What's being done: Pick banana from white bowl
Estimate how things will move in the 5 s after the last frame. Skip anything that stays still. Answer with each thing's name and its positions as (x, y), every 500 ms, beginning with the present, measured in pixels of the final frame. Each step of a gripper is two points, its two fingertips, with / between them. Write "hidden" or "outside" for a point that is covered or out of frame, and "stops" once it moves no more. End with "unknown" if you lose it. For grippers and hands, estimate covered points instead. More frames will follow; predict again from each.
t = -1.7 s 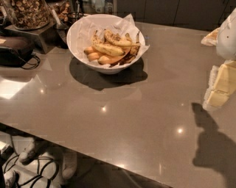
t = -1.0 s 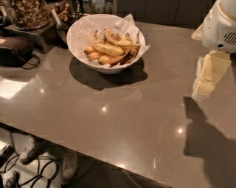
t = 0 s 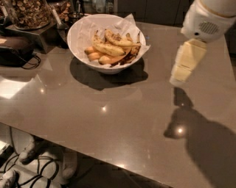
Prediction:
robot gripper: (176, 85)/(173, 82) (163, 75)/(161, 72) (145, 61)/(145, 58) (130, 49)/(130, 47) (124, 44)/(125, 41) (119, 40)/(123, 36) (115, 36)/(120, 31) (111, 34)/(119, 27) (114, 35)/(126, 25) (111, 36)/(124, 25) (109, 39)/(123, 26)

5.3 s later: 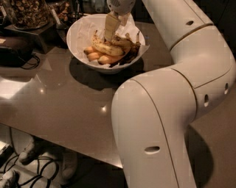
spotted yellow banana: (118, 40) (118, 40) (118, 40) (118, 40) (118, 40) (118, 40) (119, 40) (122, 38) (126, 35) (127, 30) (127, 28)
robot gripper: (108, 41)/(122, 27) (109, 42)/(122, 28) (108, 43)/(121, 30) (107, 44)/(120, 32) (107, 44)/(120, 33) (108, 45)/(119, 35) (111, 44)/(118, 37) (114, 42)/(120, 35) (118, 39)/(123, 32) (119, 35)/(124, 28) (120, 33)/(124, 26)

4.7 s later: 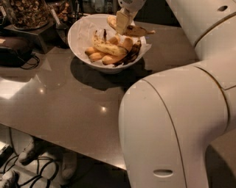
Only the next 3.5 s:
spotted yellow banana: (128, 29) (127, 28) (127, 26) (126, 26) (120, 28) (113, 32) (108, 34) (103, 36)
robot gripper: (120, 34)/(125, 26) (119, 33)/(124, 26) (119, 32)/(123, 25) (118, 31)/(122, 24) (112, 34)/(117, 26) (104, 38)/(109, 29) (100, 40)/(104, 31) (95, 43)/(99, 33)

